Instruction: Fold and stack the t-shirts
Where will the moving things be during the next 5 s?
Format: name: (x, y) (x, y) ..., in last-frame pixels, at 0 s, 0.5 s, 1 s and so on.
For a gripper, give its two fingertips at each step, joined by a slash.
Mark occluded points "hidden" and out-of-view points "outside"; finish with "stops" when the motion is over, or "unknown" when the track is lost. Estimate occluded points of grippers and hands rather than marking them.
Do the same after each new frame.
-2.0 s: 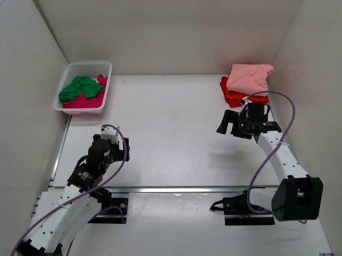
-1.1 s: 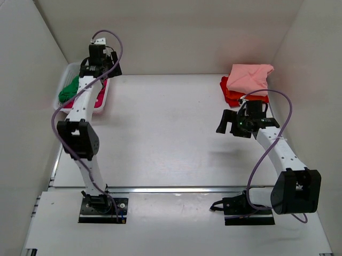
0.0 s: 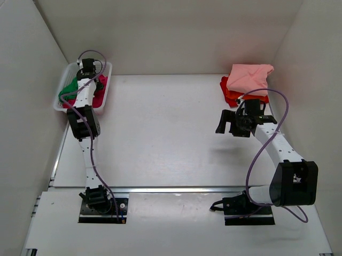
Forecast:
green t-shirt: (81, 88) (81, 88) (81, 88) (80, 88) (80, 86) (105, 75) (158, 114) (169, 160) (160, 152) (150, 133) (148, 128)
robot's left gripper: (90, 90)/(96, 88) (88, 80)/(88, 80) (80, 82)/(91, 77) (93, 90)/(93, 89) (84, 73)/(84, 73) (141, 39)/(141, 39) (118, 51)/(118, 51) (122, 125)/(122, 125) (115, 97)/(115, 97) (115, 104)/(125, 102) (115, 156)/(124, 153)
robot's right gripper: (216, 131)/(233, 135) (215, 132)/(232, 135) (214, 132)/(232, 135) (215, 133)/(232, 135) (214, 133)/(232, 136) (216, 131)/(233, 134) (216, 130)/(229, 132) (193, 153)/(201, 151) (204, 158)/(213, 157) (208, 150)/(211, 150) (195, 146)/(200, 146)

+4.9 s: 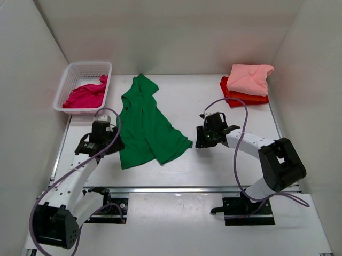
green t-shirt: (148, 128) (148, 128) (148, 128) (149, 126) (149, 126) (149, 126) (163, 119) (178, 121) stops
robot's left gripper: (115, 148)/(124, 145) (119, 165)/(127, 162) (126, 163)/(126, 163) (120, 142)/(120, 142) (120, 143)/(120, 143) (120, 145)/(120, 145) (98, 111)/(98, 111) (130, 134)/(130, 134) (148, 146)/(152, 145) (149, 142)/(155, 140) (152, 141)/(158, 140)
robot's right gripper: (196, 146)/(201, 145) (190, 142)/(195, 141) (188, 144)/(197, 142) (198, 135)/(200, 135) (190, 145)/(197, 144) (187, 141)/(188, 141) (228, 115)/(230, 115) (230, 148)/(231, 148) (226, 150)/(227, 150) stops

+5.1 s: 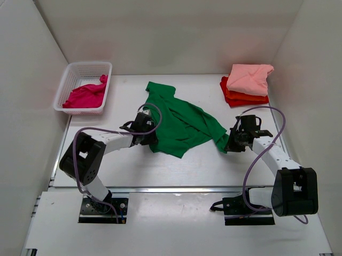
green t-shirt: (179, 121) (179, 121) (179, 121) (179, 121) (178, 121) (170, 121) (163, 125) (160, 123) (160, 120) (147, 115) (166, 120)
robot's left gripper: (152, 142)/(157, 141) (156, 142)/(160, 141) (154, 143)/(158, 143) (150, 147)/(156, 147) (153, 146)/(153, 146) (123, 111)/(123, 111) (119, 115)/(119, 115) (122, 122)/(122, 122) (115, 108)/(115, 108) (95, 82)/(95, 82) (110, 78)/(110, 78)
robot's right gripper: (225, 149)/(226, 149) (225, 149)/(226, 149) (225, 149)/(226, 149) (225, 149)/(226, 150) (225, 150)/(226, 150) (237, 145)/(238, 146) (242, 145)/(243, 145) (223, 125)/(224, 125) (236, 119)/(236, 120) (238, 96)/(239, 96) (249, 82)/(250, 82)

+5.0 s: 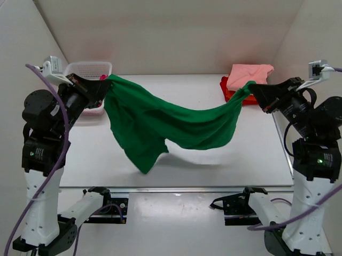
green t-shirt: (167, 121) (167, 84) (168, 72) (175, 130) (164, 127) (164, 73) (169, 127) (170, 135) (170, 135) (170, 134) (168, 125)
robot's left gripper: (110, 78)/(110, 78) (122, 54)/(122, 54) (105, 74)/(105, 74) (108, 98)/(108, 98) (115, 87)/(115, 87) (102, 49)/(102, 49) (121, 146)/(130, 143) (126, 159)/(135, 155) (118, 161)/(130, 157) (123, 159)/(123, 159) (121, 129)/(121, 129)
robot's right gripper: (249, 82)/(250, 82) (234, 63)/(234, 64) (247, 76)/(247, 76) (249, 94)/(250, 94) (229, 91)/(230, 91) (238, 51)/(239, 51) (230, 141)/(231, 141) (228, 149)/(229, 150) (226, 149)/(227, 150) (225, 145)/(226, 145) (226, 144)/(228, 145)

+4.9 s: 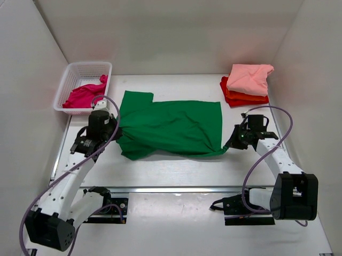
green t-shirt: (168, 126) (171, 121) (176, 116) (178, 114) (179, 115) (180, 116) (175, 115) (163, 115) (172, 134) stops
robot's left gripper: (121, 129)/(121, 129) (129, 104)/(129, 104) (124, 110)/(134, 108) (120, 123)/(131, 120) (125, 122)/(136, 120) (128, 124)/(133, 123) (131, 122)/(131, 122) (111, 92)/(111, 92) (120, 121)/(120, 121) (122, 125)/(122, 125) (124, 127)/(124, 127)
robot's right gripper: (226, 144)/(228, 145) (227, 143)/(228, 144) (226, 143)/(227, 143) (224, 143)/(225, 143) (223, 142)/(224, 143) (223, 142)/(224, 142) (230, 133)/(230, 133) (240, 123)/(240, 123) (234, 143)/(243, 149) (215, 166)/(225, 169) (211, 175)/(222, 177)

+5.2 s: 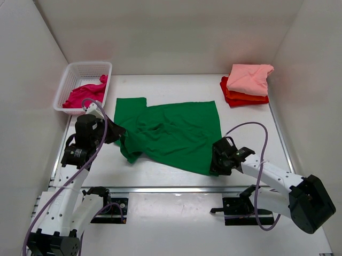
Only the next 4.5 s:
green t-shirt: (173, 134) (173, 134) (165, 125) (165, 106) (177, 57) (170, 79) (168, 89) (165, 72) (171, 93) (170, 141)
robot's left gripper: (124, 128)/(124, 128) (124, 128)/(124, 128) (116, 102)/(116, 102) (120, 66)/(120, 66) (83, 16)/(83, 16) (80, 16)/(80, 16) (114, 46)/(114, 46) (99, 31)/(99, 31) (124, 113)/(124, 113) (129, 160)/(129, 160)
robot's right gripper: (211, 172)/(219, 173) (212, 169)/(214, 169) (224, 129)/(226, 129) (217, 78)/(219, 78) (261, 31)/(263, 31) (259, 39)/(261, 39) (227, 54)/(229, 54) (236, 43)/(237, 42) (228, 114)/(229, 114) (226, 166)/(227, 166)

